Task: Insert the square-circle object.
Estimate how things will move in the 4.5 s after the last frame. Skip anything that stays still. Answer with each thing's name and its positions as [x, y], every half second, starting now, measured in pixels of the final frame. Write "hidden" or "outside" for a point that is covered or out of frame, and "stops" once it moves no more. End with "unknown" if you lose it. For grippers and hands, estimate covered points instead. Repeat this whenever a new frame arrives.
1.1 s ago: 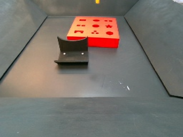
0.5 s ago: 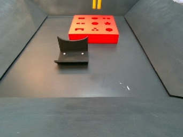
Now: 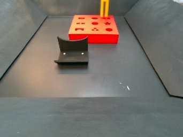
yellow two-pronged peg: [104, 7] [106, 7] [107, 7] [108, 7] [108, 8] [109, 8] [108, 8] stops

